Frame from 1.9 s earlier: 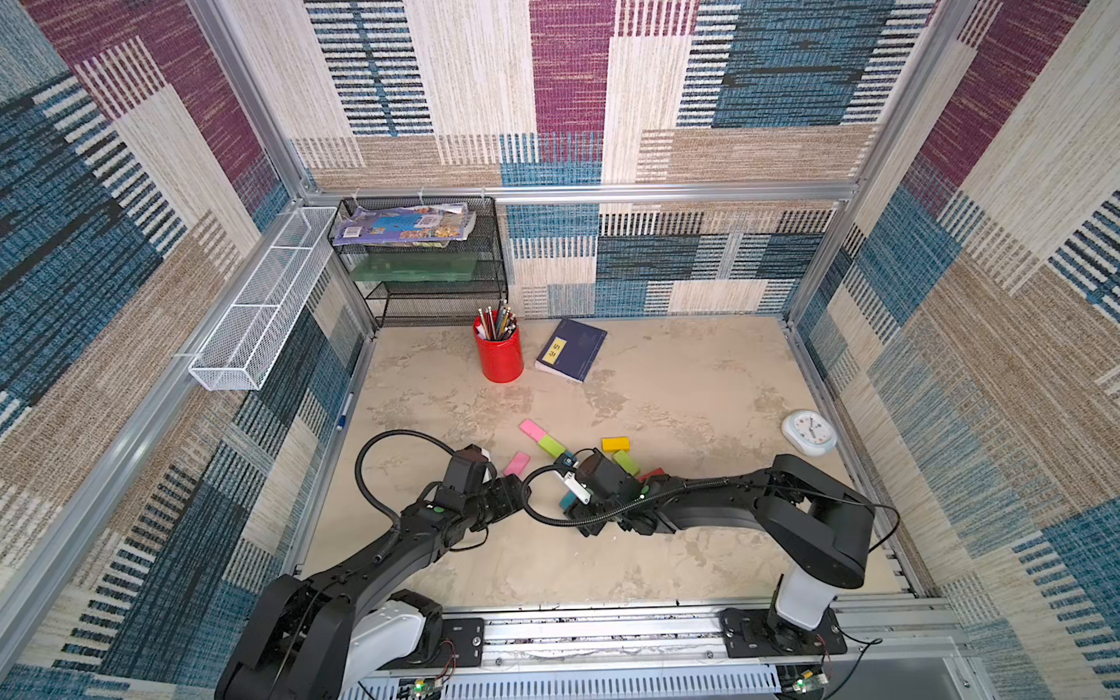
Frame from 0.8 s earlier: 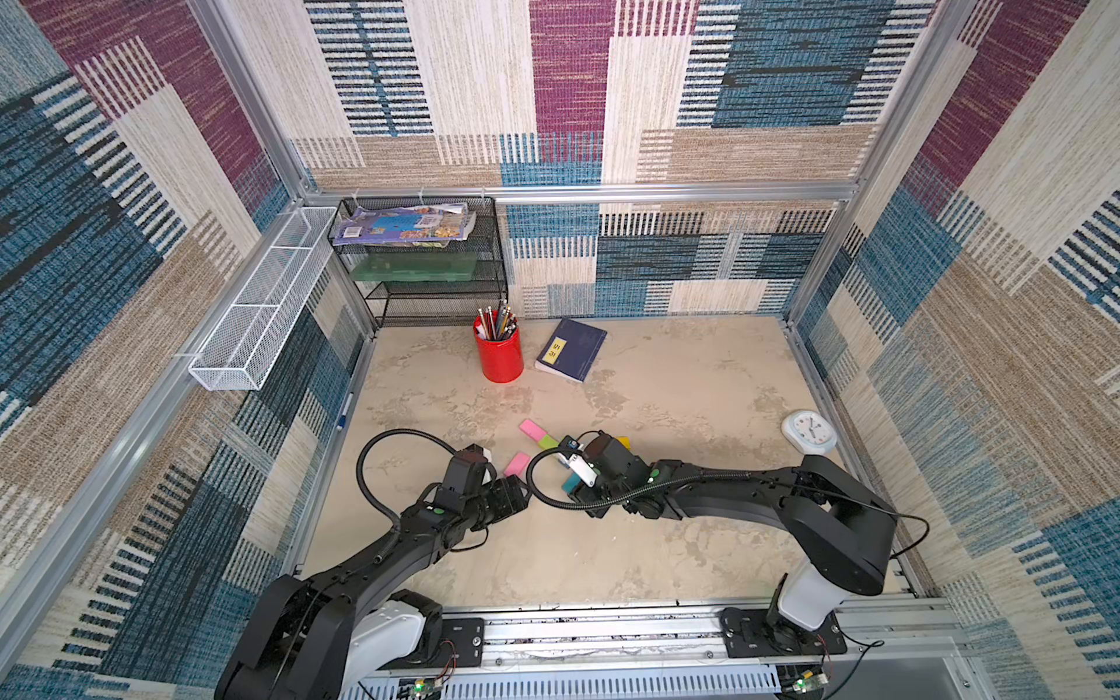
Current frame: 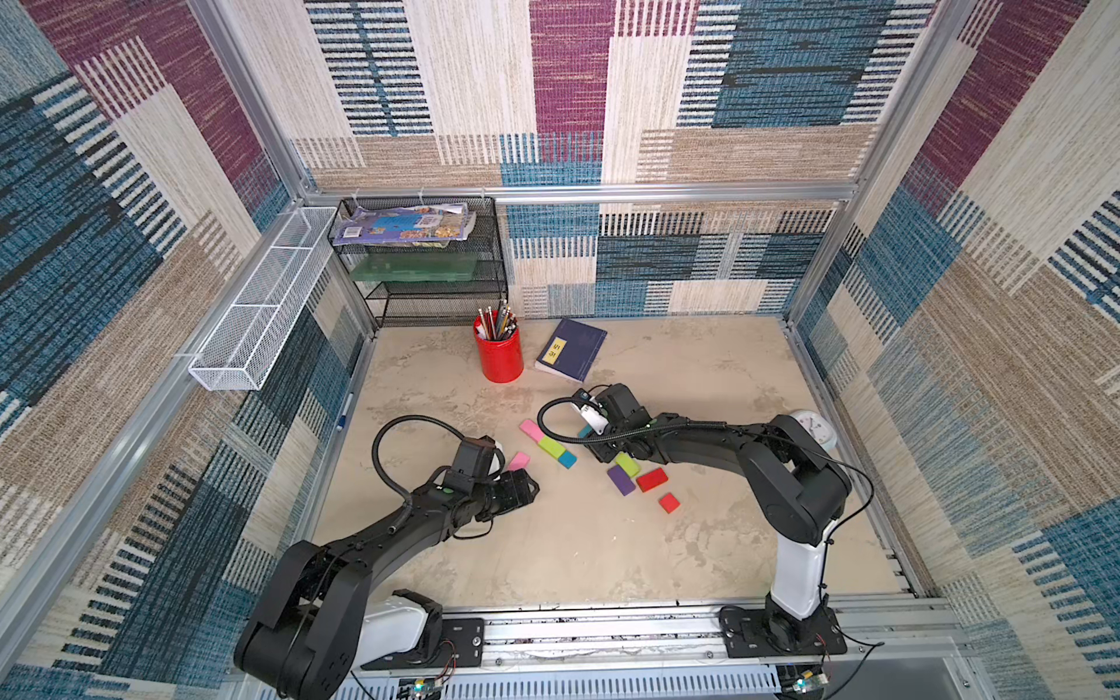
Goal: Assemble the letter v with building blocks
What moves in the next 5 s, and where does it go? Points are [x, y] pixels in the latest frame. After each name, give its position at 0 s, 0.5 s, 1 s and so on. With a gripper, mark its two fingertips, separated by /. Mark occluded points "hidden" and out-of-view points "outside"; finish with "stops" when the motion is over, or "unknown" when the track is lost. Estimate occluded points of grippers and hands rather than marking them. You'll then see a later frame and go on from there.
robot's left gripper: [510, 500]/[538, 488] [511, 499]/[539, 487] [518, 495]/[543, 484] [537, 486]/[546, 482] [546, 487]/[547, 487] [549, 482]/[550, 481] [553, 479]/[554, 479] [554, 479]/[554, 478] [556, 477]/[556, 476] stops
robot's right gripper: [585, 441]/[602, 423] [580, 451]/[595, 432] [582, 440]/[605, 416] [587, 407]/[591, 404] [591, 413]/[591, 413] [588, 419]/[589, 419] [586, 426]/[587, 425] stops

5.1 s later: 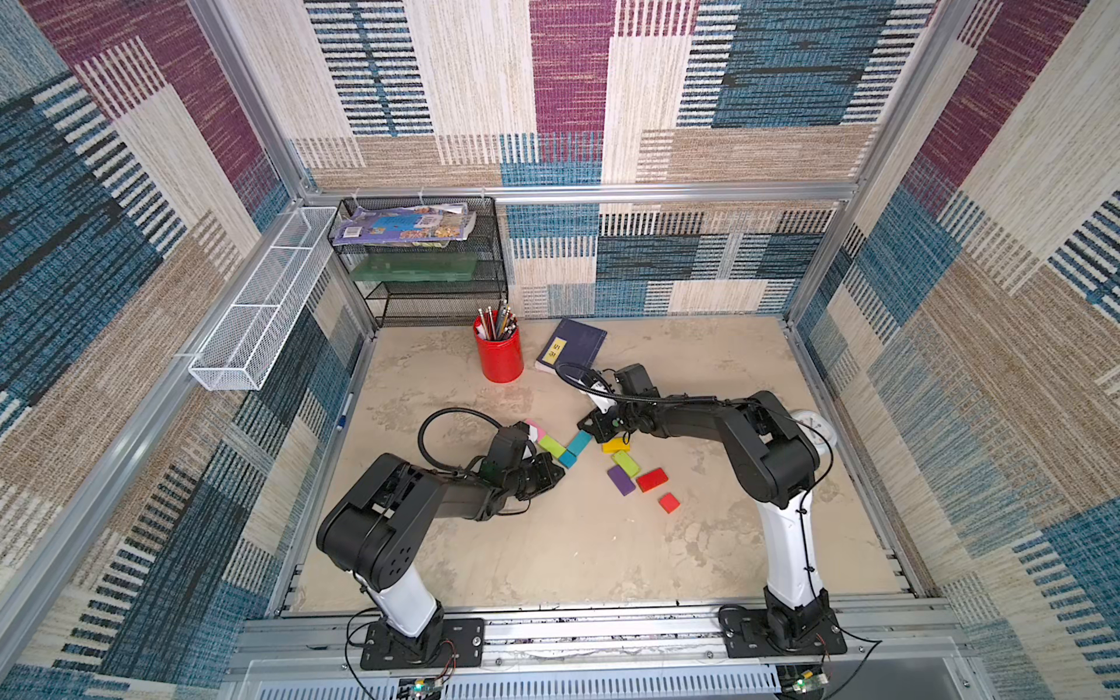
robot's left gripper: [563, 473]/[563, 473] [564, 473]/[564, 472] [548, 471]/[549, 471] [496, 489]/[497, 488] [490, 497]/[491, 497] [491, 499]/[492, 499] [492, 499]/[493, 499] [492, 499]/[493, 499] [487, 503]/[502, 496] [468, 509]/[487, 488] [455, 513]/[469, 488]
robot's right gripper: [579, 428]/[580, 427] [584, 427]/[586, 425] [600, 424]/[604, 422] [589, 472]/[589, 471] [574, 472]/[575, 471] [571, 470]/[571, 469] [571, 470]/[572, 470] [571, 469]/[571, 469] [549, 484]/[565, 471] [512, 491]/[536, 459] [499, 494]/[523, 460]

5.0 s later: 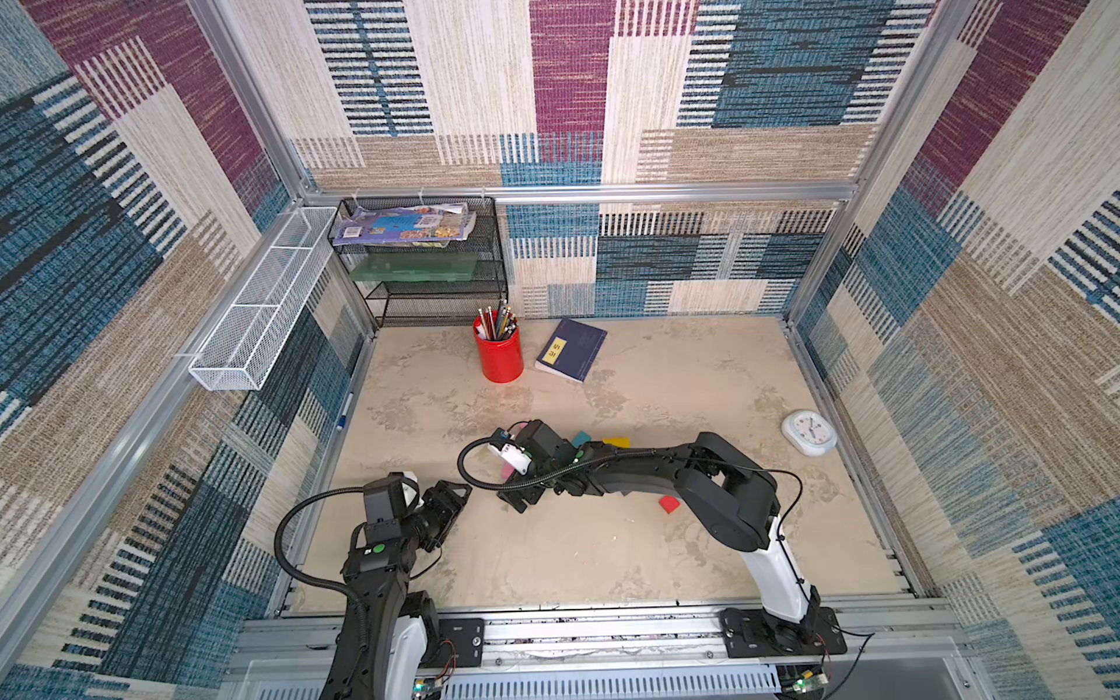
robot's left gripper: [455, 513]/[469, 488] [456, 514]/[470, 489] [457, 515]/[470, 490] [457, 516]/[470, 491] [457, 517]/[470, 491] [457, 515]/[470, 491] [457, 513]/[469, 489] [468, 470]/[484, 451] [506, 480]/[525, 465] [520, 486]/[537, 472] [517, 487]/[535, 473]
robot's right gripper: [499, 494]/[523, 460] [495, 481]/[519, 447] [498, 477]/[519, 442] [500, 486]/[518, 455] [500, 481]/[514, 457] [500, 480]/[513, 457] [502, 461]/[517, 439] [552, 391]/[570, 374] [581, 400]/[598, 383] [591, 421]/[607, 403] [592, 423]/[607, 406]

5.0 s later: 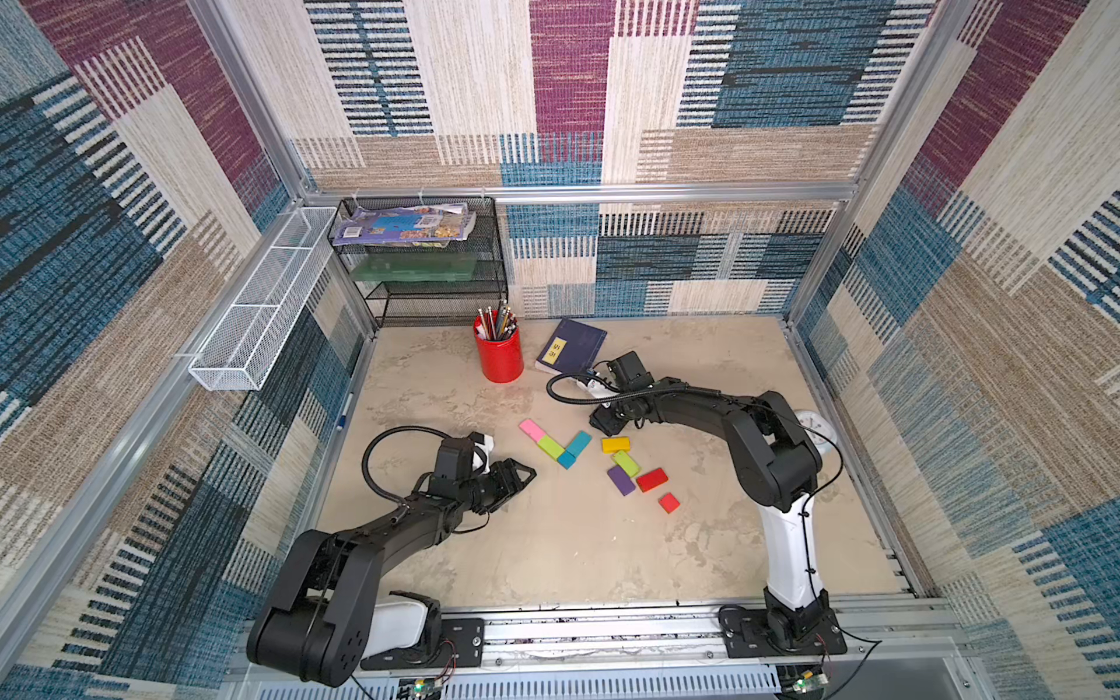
robot's left gripper: [517, 487]/[535, 473] [517, 487]/[535, 473] [520, 489]/[537, 477] [535, 486]/[537, 485] [546, 479]/[546, 479] [552, 474]/[552, 474] stops
robot's right gripper: [592, 423]/[607, 406] [595, 427]/[612, 407] [607, 403]/[624, 390] [622, 399]/[623, 398] [616, 402]/[617, 402] [611, 408]/[611, 408] [605, 410]/[605, 410] [604, 412]/[605, 412] [604, 414]/[604, 414] [615, 415]/[617, 415] [612, 429]/[612, 429]

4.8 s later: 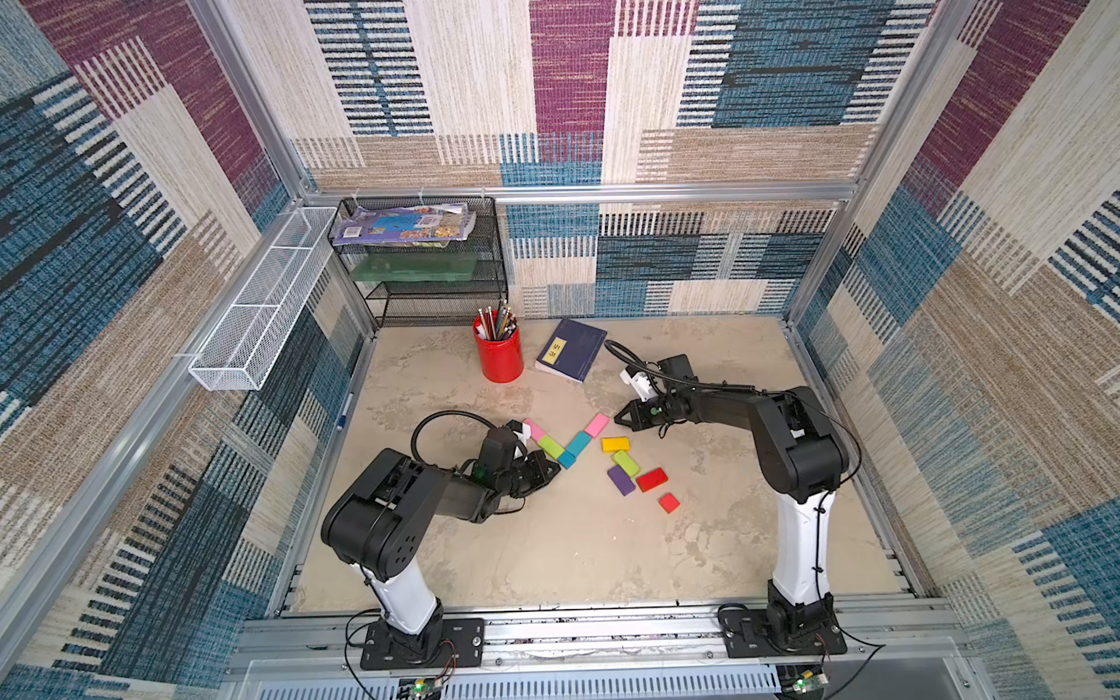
robot's right gripper: [616, 423]/[616, 423] [611, 435]/[611, 435] [604, 441]/[605, 441] [604, 441]/[604, 441] [603, 441]/[603, 441] [602, 441]/[603, 441] [601, 441]/[602, 441] [609, 440]/[609, 440] [607, 416]/[607, 416] stops

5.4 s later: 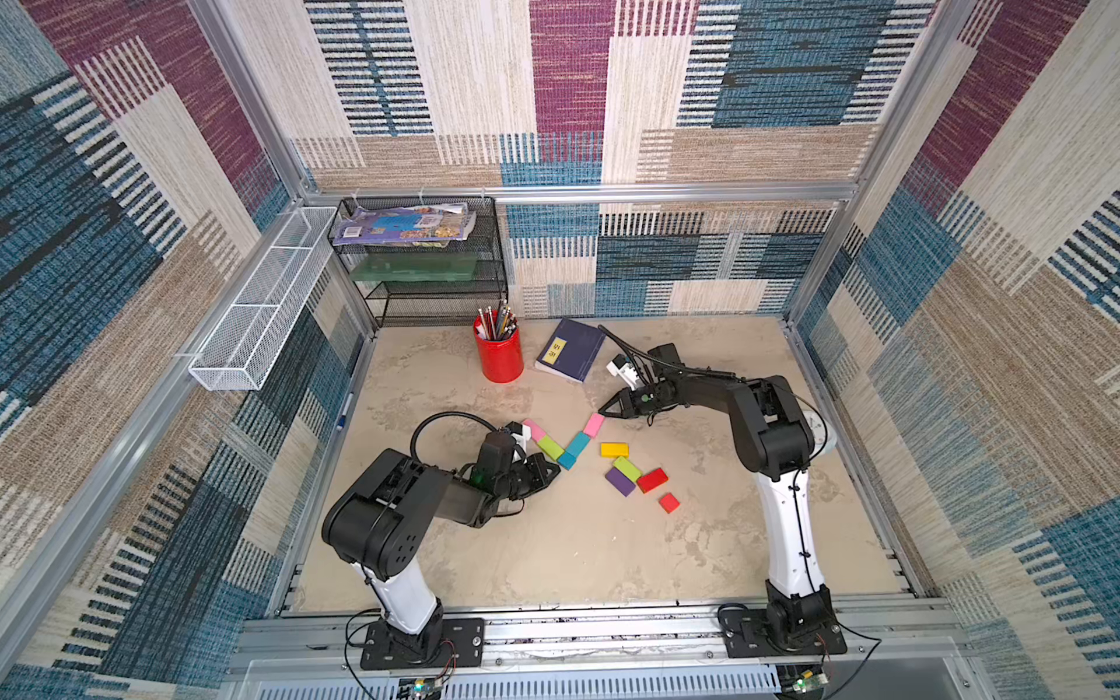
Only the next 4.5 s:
yellow block: [614, 450] [608, 461] [602, 473] [594, 485] [589, 491] stops
lime green block: [627, 467] [625, 476] [622, 485] [621, 492] [617, 495] stops
purple block: [619, 481] [620, 492] [621, 503] stops
robot's right gripper: [602, 417]/[603, 417] [615, 420]/[615, 420] [612, 451]/[613, 451] [591, 477]/[591, 477] [580, 479]/[580, 479] [574, 475]/[574, 476] [571, 473]/[571, 473] [570, 472]/[571, 472] [574, 470]/[575, 470] [616, 431]/[616, 432]

